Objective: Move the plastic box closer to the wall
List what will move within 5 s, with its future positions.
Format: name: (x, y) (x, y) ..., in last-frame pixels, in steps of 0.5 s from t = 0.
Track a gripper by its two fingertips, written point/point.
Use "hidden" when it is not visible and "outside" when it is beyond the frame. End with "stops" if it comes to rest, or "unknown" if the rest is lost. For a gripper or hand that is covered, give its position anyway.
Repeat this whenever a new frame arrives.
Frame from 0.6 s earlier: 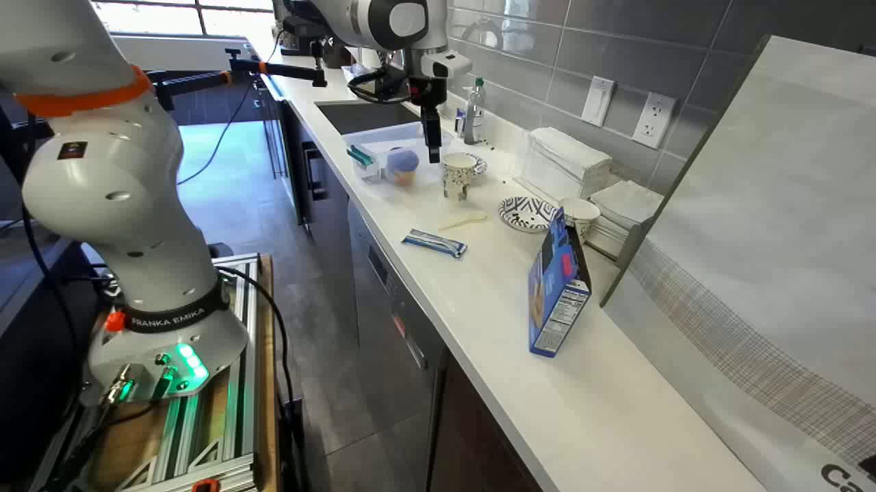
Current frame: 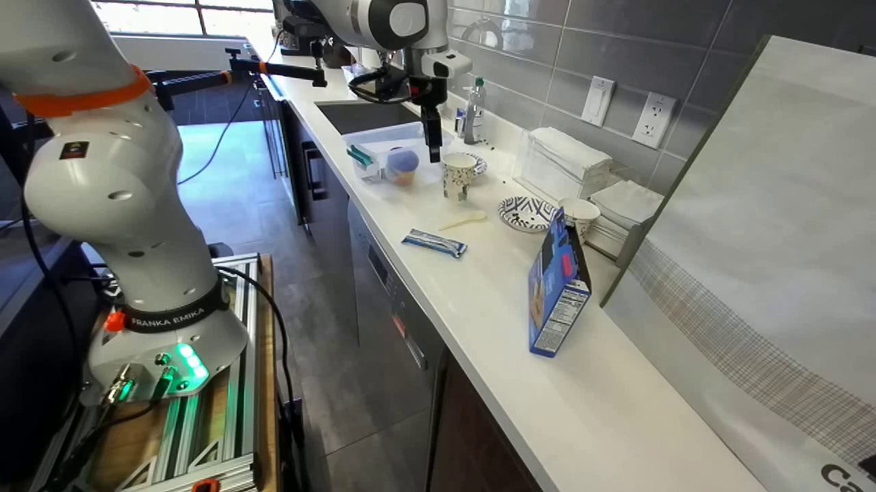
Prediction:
clear plastic box: (397, 153) (397, 153) (397, 153) (397, 153) (397, 153) (396, 153) (397, 146) (399, 142) (404, 137) (405, 132) (402, 127)
small jar with blue lid: (402, 167) (402, 167) (402, 167) (402, 167) (402, 167) (402, 164) (405, 154) (407, 150) (413, 144) (414, 138) (409, 134)
gripper: (436, 162)/(431, 146) (442, 158)/(428, 140) (437, 156)/(421, 137) (428, 154)/(414, 140) (423, 157)/(419, 153) (423, 154)/(422, 152) (425, 143)/(423, 141) (428, 142)/(426, 141) (436, 137)/(434, 135) (438, 133)/(436, 132) (431, 131)/(430, 130)

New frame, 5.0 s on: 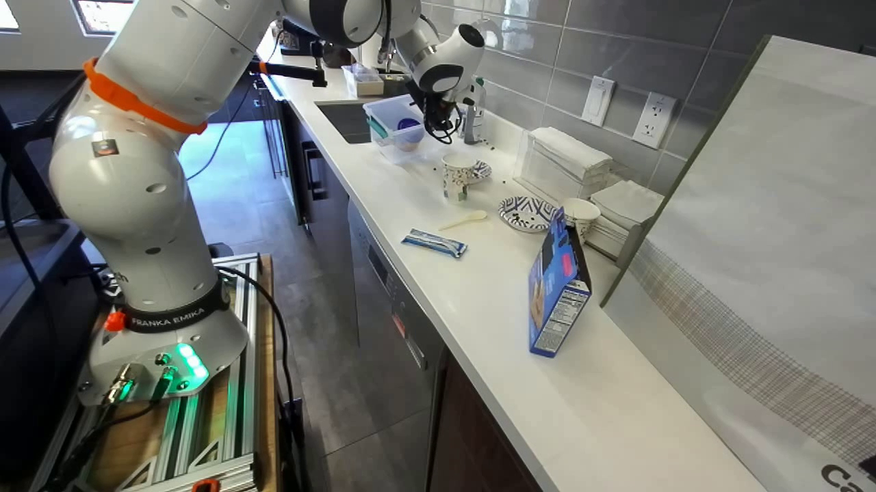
clear plastic box: (402, 127) (397, 128) (391, 128) (403, 117) (435, 107) (463, 110) (472, 116) (474, 122) (476, 127) (478, 132) (479, 136)
small jar with blue lid: (409, 134) (401, 135) (393, 137) (404, 125) (429, 116) (447, 121) (450, 128) (449, 133) (451, 135) stops
gripper: (431, 131)/(430, 130) (427, 132)/(426, 130) (416, 134)/(415, 132) (425, 124)/(424, 122) (454, 111)/(454, 109) (477, 117)/(477, 115) (476, 123)/(476, 121) (477, 129)/(477, 127) (479, 132)/(479, 130) (476, 135)/(477, 133) (475, 138)/(478, 132)

